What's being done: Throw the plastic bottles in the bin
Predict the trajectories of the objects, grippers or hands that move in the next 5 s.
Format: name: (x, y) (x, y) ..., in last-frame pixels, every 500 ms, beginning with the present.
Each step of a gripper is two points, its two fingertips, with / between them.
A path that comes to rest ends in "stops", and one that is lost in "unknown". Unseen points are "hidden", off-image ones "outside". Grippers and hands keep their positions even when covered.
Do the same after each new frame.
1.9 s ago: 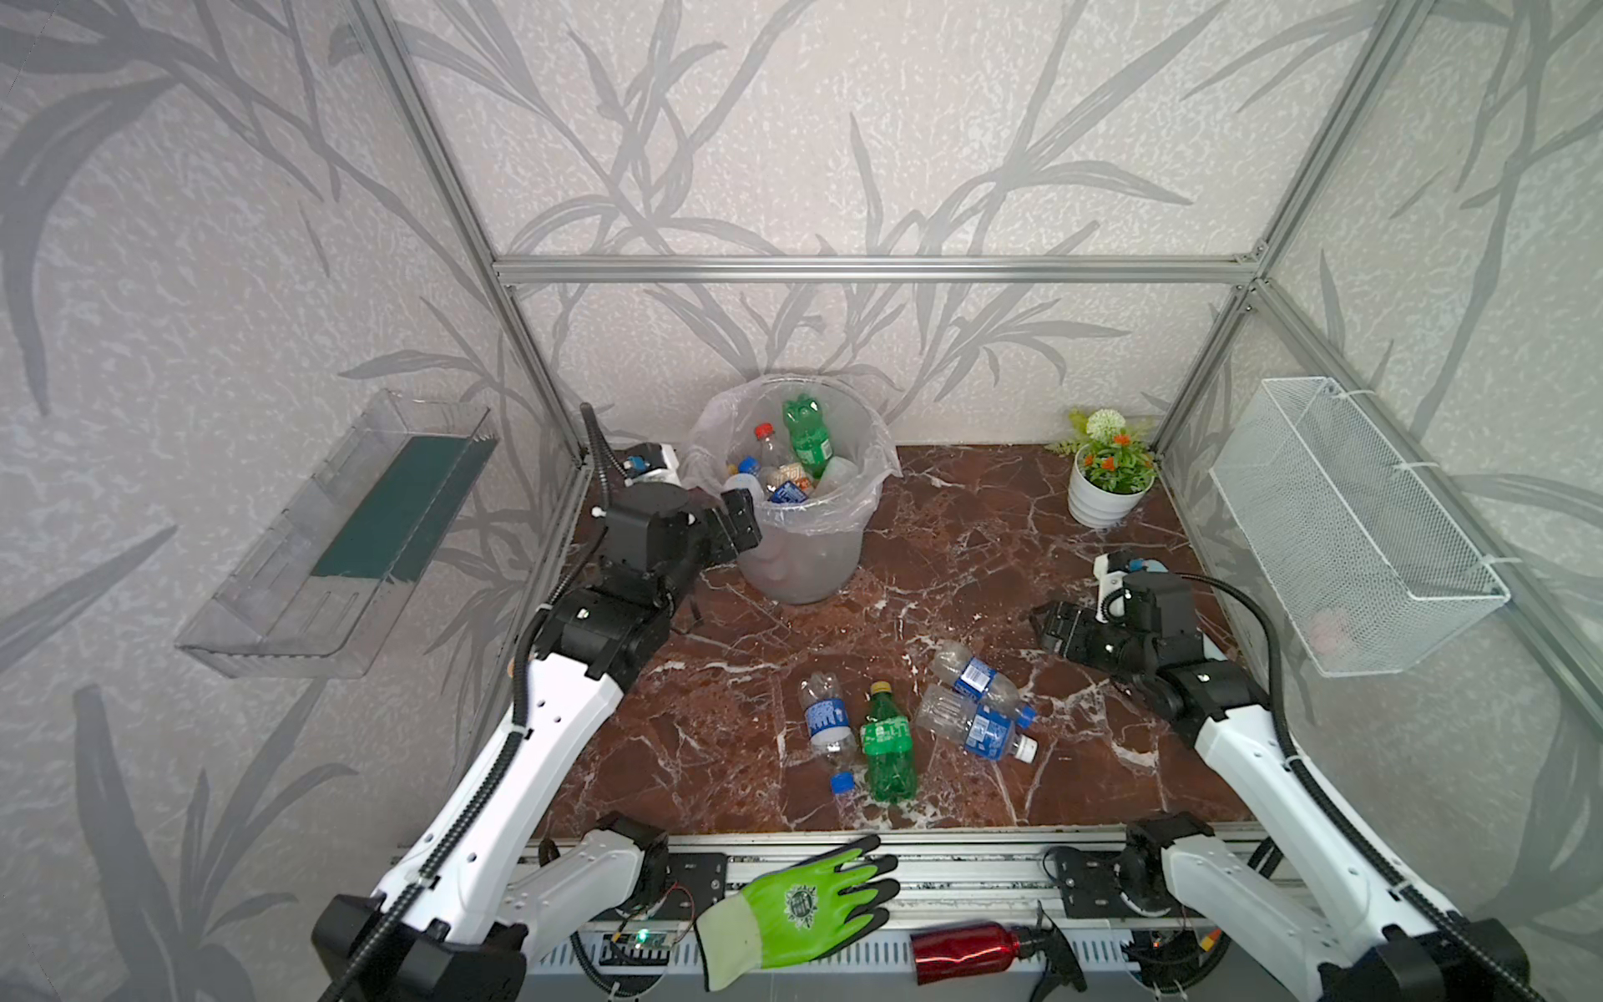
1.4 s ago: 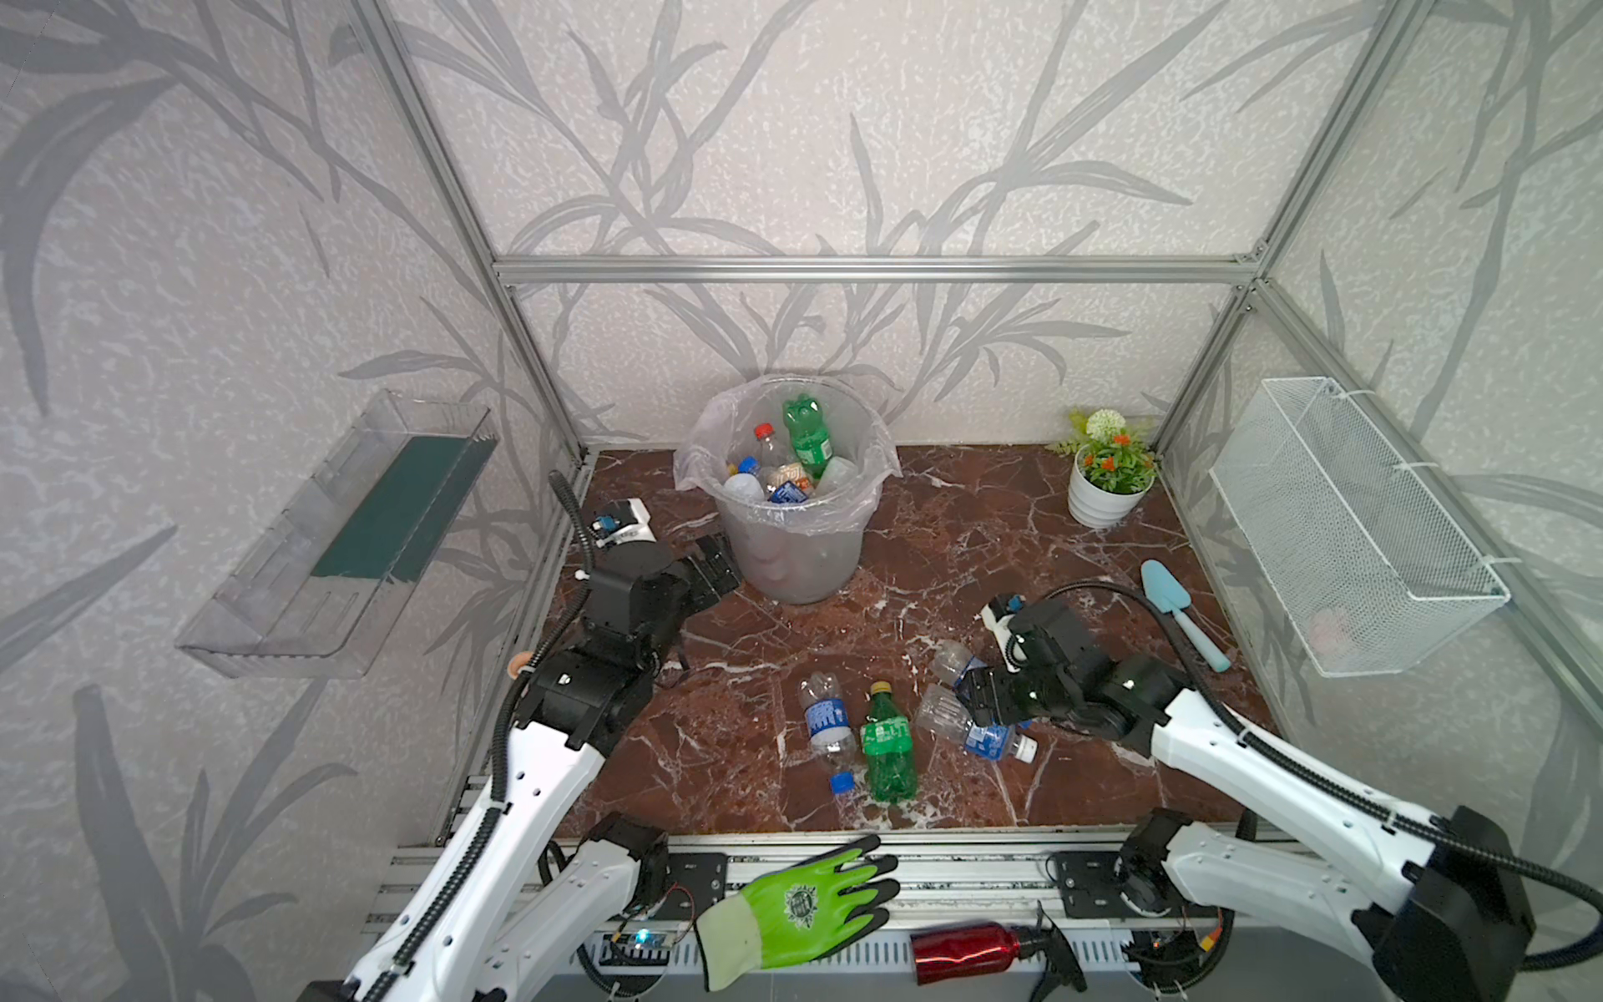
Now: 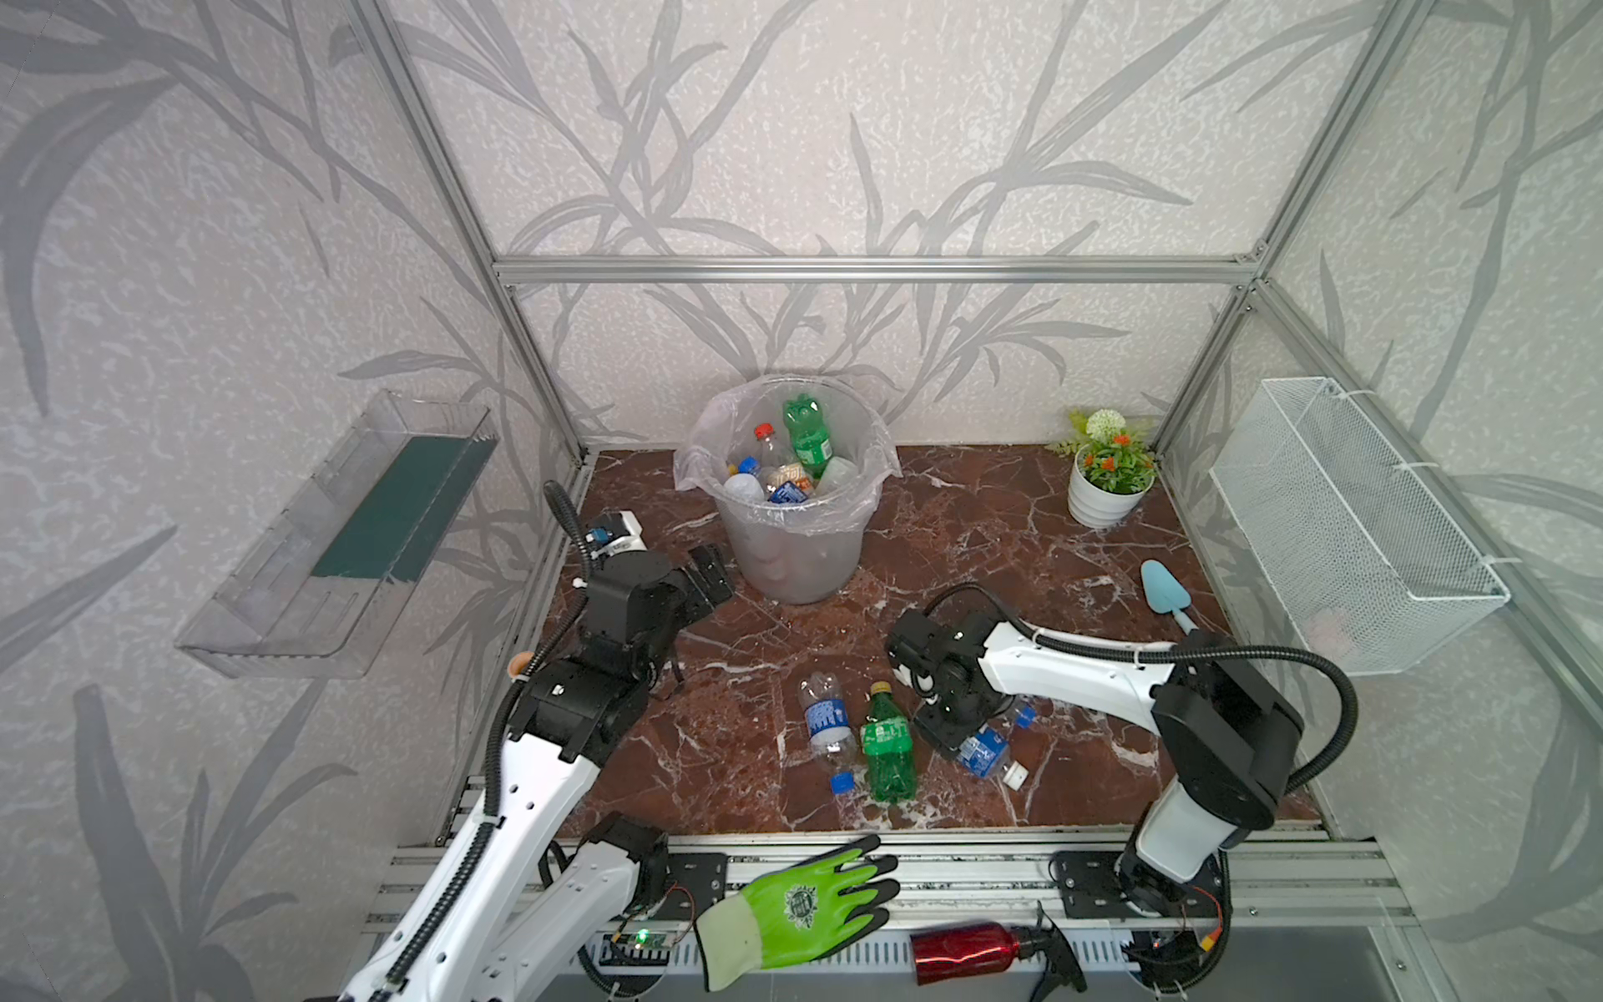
clear bottle with white cap: (969, 739) (940, 666) (946, 463) (817, 392) (769, 468) stops
clear bottle with blue cap: (829, 729) (829, 729) (829, 729) (829, 729) (829, 729) (829, 729) (829, 729) (826, 727) (798, 684) (709, 554) (724, 441)
robot's left gripper: (652, 579)/(715, 547) (646, 591)/(710, 559) (662, 643)/(722, 612) (671, 662)/(729, 629) (712, 682)/(771, 657) (772, 696)/(829, 677) (796, 710)/(852, 695) (805, 719)/(845, 710) (805, 677)/(836, 670) (657, 537)/(693, 535) (699, 417)/(743, 416)
robot's right gripper: (938, 749)/(968, 716) (922, 692)/(948, 667) (946, 443)/(980, 433) (772, 377)/(820, 373) (857, 413)/(918, 402) (983, 549)/(1044, 552) (1021, 596)/(1083, 606) (1023, 598)/(1084, 610) (1024, 598)/(1085, 609) stops

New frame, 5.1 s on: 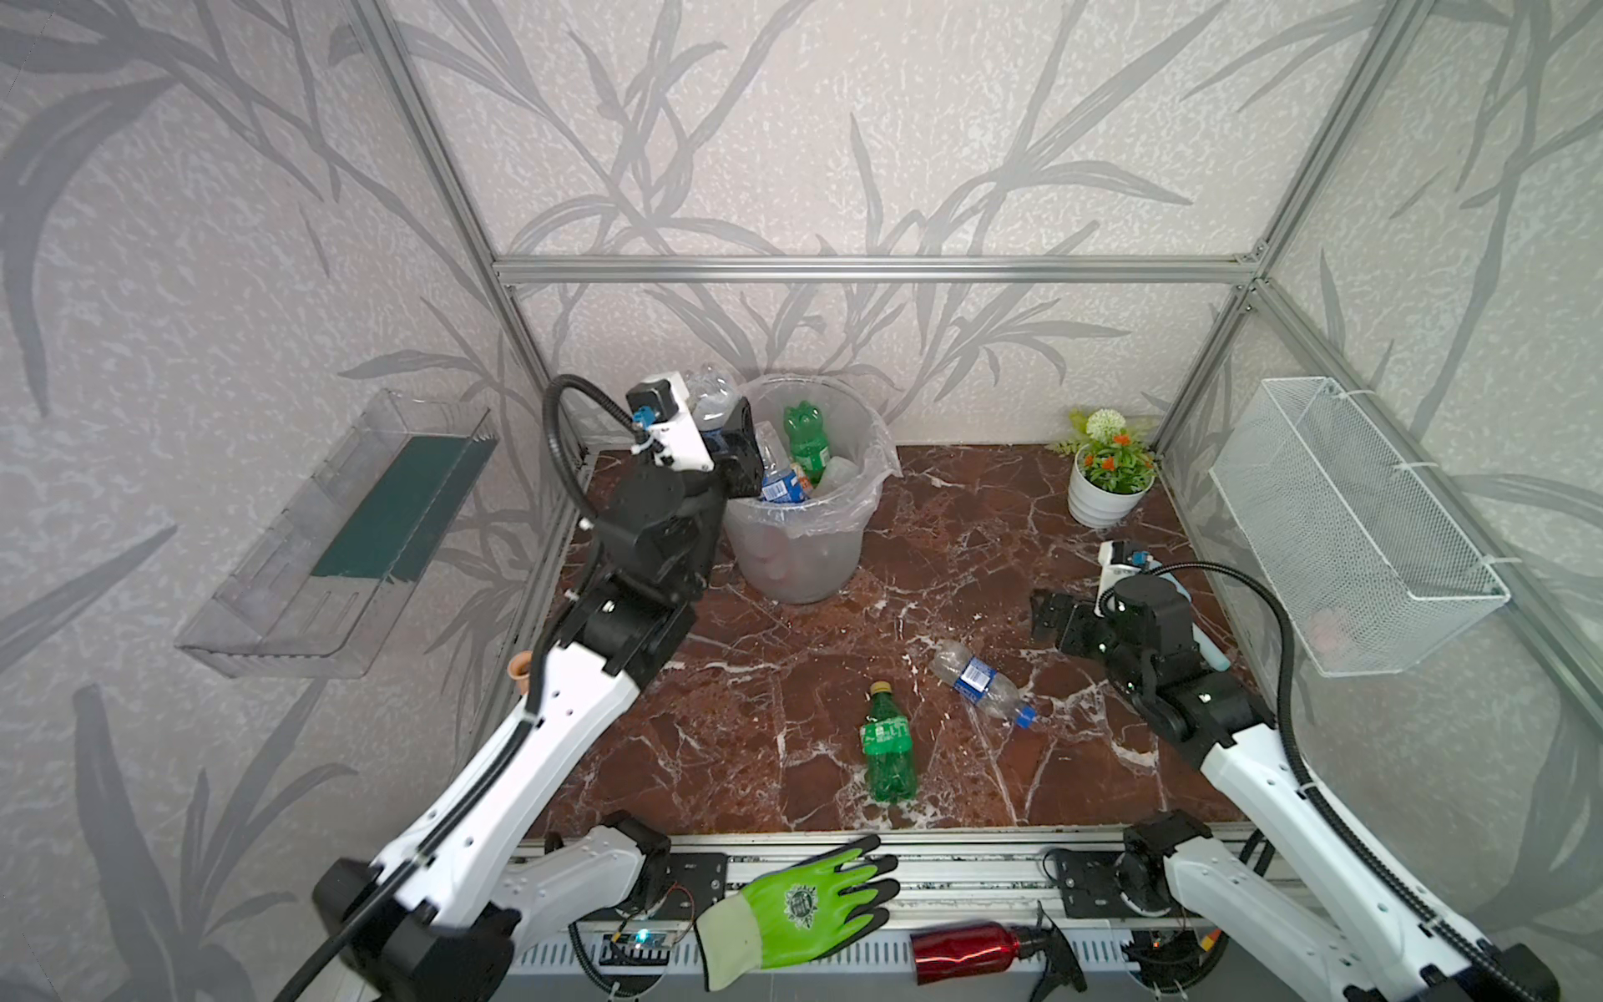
clear bottle with white cap: (769, 468) (784, 481) (799, 481) stops
clear bottle with blue cap: (726, 426) (832, 448) stops
clear bottle with blue cap: (982, 684) (982, 684) (982, 684) (982, 684) (982, 684) (982, 673) (988, 585) (971, 417) (754, 448) stops
robot's left gripper: (701, 407)/(749, 402) (727, 441)/(792, 426) (712, 443)/(781, 427) (675, 500)/(745, 478) (648, 573)/(714, 542) (622, 593)/(690, 558) (616, 608)/(683, 572) (620, 636)/(686, 599) (619, 641)/(683, 603) (623, 643)/(689, 606) (641, 648)/(704, 614)
robot's right gripper: (1035, 593)/(1097, 606) (1041, 596)/(1106, 609) (1040, 609)/(1106, 622) (1008, 639)/(1067, 639) (950, 677)/(994, 646) (954, 692)/(976, 670) (976, 579)/(1000, 568) (952, 365)/(973, 367) (769, 372)/(827, 368) (844, 430)/(906, 419) (912, 582)/(967, 571)

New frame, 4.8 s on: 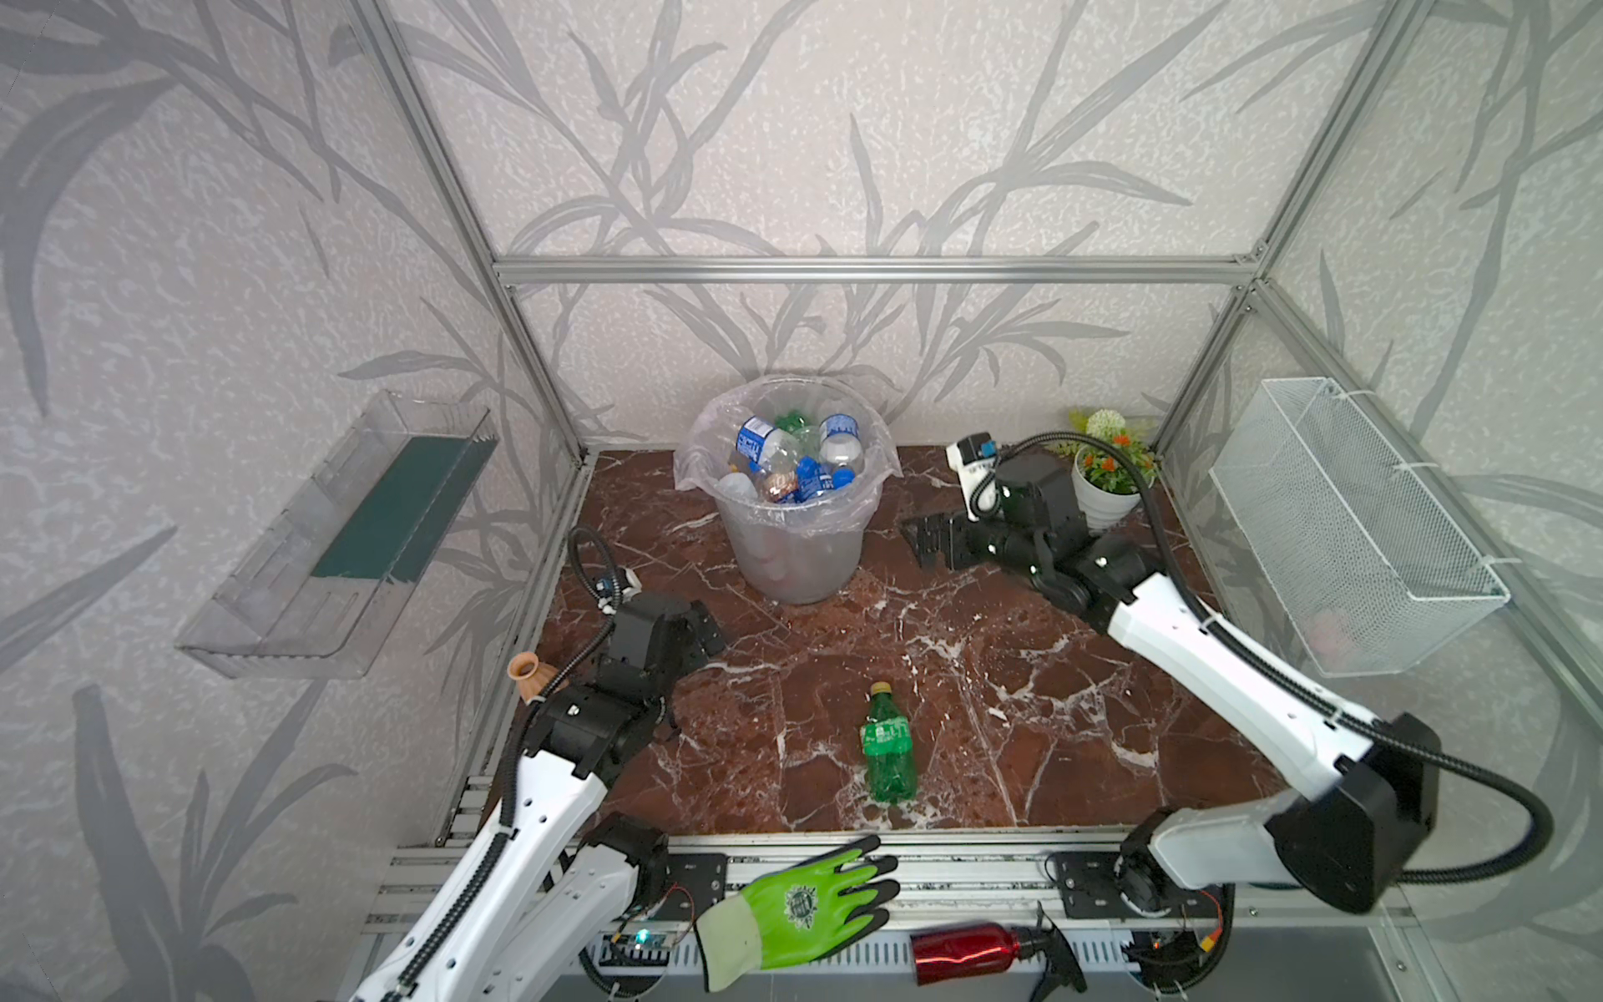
green bottle with yellow cap: (887, 746) (887, 746) (897, 744) (897, 712) (964, 506) (864, 352) (775, 417) stops
robot's left gripper: (639, 645)/(703, 611) (642, 647)/(705, 612) (637, 647)/(701, 612) (629, 655)/(694, 619) (628, 655)/(692, 619) (629, 654)/(693, 618) (624, 655)/(689, 619) (625, 655)/(690, 619) (610, 637)/(677, 603) (590, 610)/(663, 585) (593, 607)/(663, 587)
robot's right gripper: (901, 524)/(959, 510) (885, 689)/(940, 678) (869, 749)/(922, 736) (871, 726)/(907, 716) (936, 503)/(974, 496) (805, 337)/(845, 324) (795, 426)/(848, 401) (877, 408)/(946, 382) (1050, 565)/(1119, 562) (1040, 603)/(1104, 599) (1022, 581)/(1082, 573)

